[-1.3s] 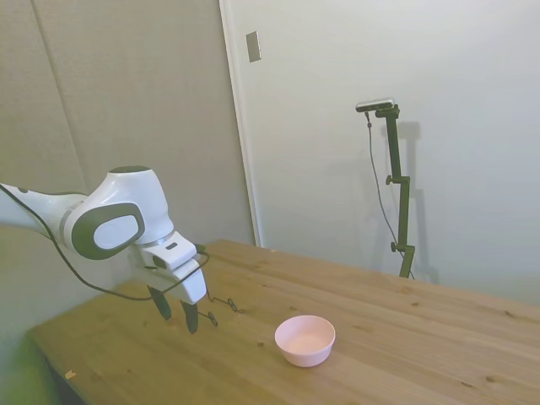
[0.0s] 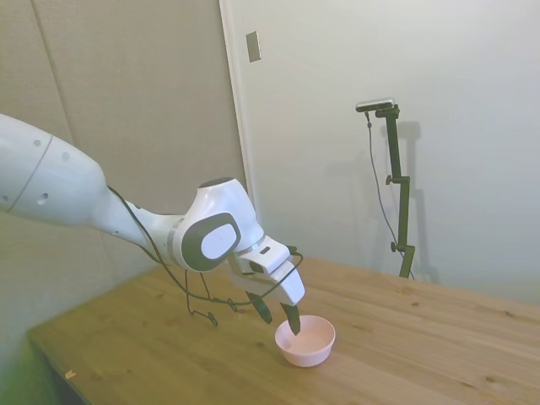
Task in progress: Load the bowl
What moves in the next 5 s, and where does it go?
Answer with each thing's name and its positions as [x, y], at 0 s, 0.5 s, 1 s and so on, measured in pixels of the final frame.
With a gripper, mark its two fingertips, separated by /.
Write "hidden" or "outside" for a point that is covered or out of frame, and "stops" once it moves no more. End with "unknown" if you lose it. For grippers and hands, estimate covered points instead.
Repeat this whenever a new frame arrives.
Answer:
pink bowl: [305, 341] [305, 341] [305, 341] [307, 342] [283, 326] [244, 295] [220, 278] [211, 278] [206, 280] [208, 283] [208, 287]
robot gripper: [269, 323]/[296, 335] [273, 332]/[298, 344] [277, 334]/[295, 345] [283, 340]/[290, 344] [262, 318]/[266, 321] [224, 285]/[227, 287] [199, 267]/[202, 270] [191, 266]/[194, 269] [186, 267]/[190, 269] [187, 270]/[192, 272] [187, 273]/[192, 275]

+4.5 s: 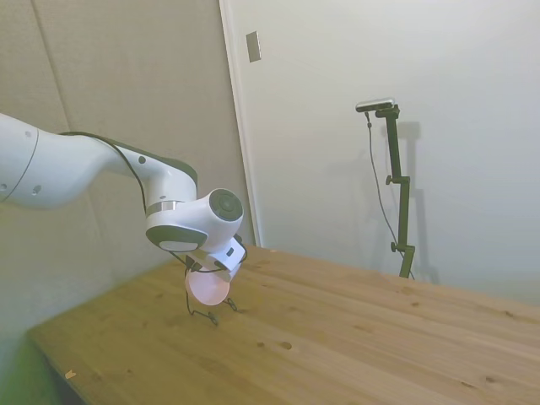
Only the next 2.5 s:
robot gripper: [187, 270]/[192, 272] [187, 273]/[192, 275] [187, 275]/[192, 278] [187, 268]/[198, 276] [186, 258]/[206, 273] [186, 252]/[211, 272]

